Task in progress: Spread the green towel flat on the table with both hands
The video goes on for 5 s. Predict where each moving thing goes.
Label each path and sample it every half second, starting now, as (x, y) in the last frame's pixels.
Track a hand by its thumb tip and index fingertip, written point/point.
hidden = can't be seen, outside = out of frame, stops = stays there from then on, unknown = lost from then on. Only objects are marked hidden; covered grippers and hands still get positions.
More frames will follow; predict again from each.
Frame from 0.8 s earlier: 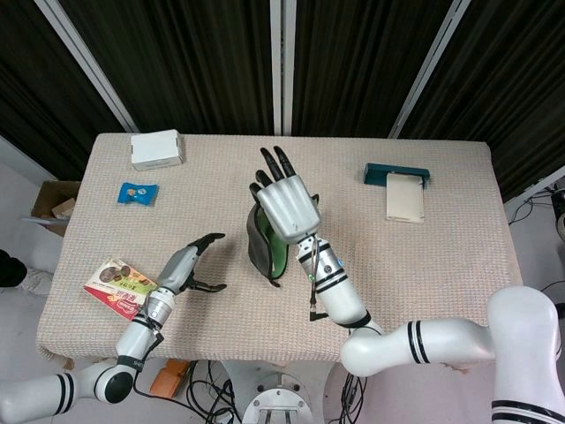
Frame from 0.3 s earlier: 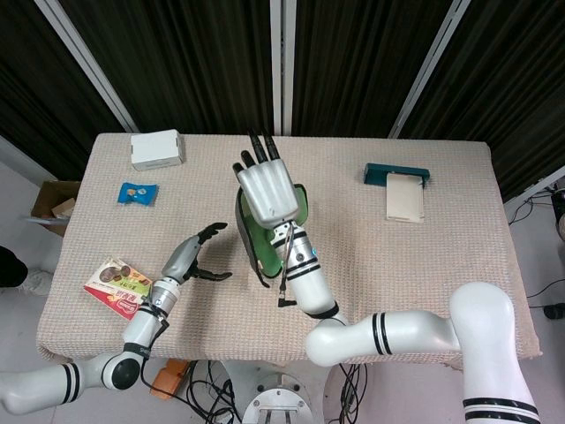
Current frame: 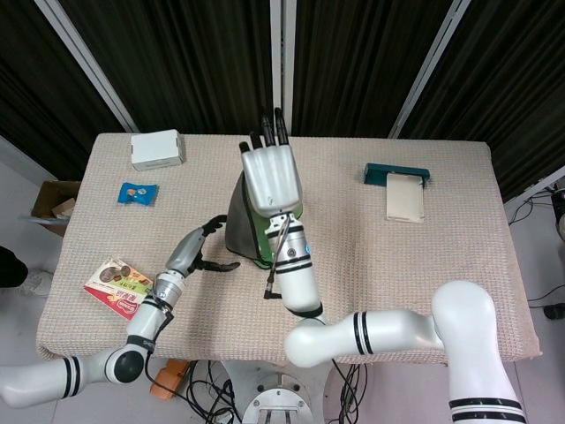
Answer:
green and grey towel: (260, 217) (280, 208) (272, 208) (260, 213) (244, 210) (235, 180) (244, 220) (253, 261) (259, 269) stops
left robot hand: (240, 263)/(229, 217) (260, 250)/(247, 209) (252, 247)/(241, 204) (240, 237)/(234, 214) (207, 233)/(205, 205) (188, 205)/(184, 174) (200, 257)/(204, 227) (211, 313)/(226, 281) (205, 322)/(224, 282) (203, 326)/(220, 290) (216, 336)/(237, 306)
right robot hand: (246, 170)/(243, 145) (251, 164)/(249, 139) (236, 170)/(232, 148) (245, 173)/(242, 152) (280, 166)/(280, 149) (298, 154)/(297, 141) (306, 206)/(304, 190) (311, 258)/(309, 243) (322, 281)/(311, 266) (351, 284)/(327, 248) (371, 270)/(346, 218)

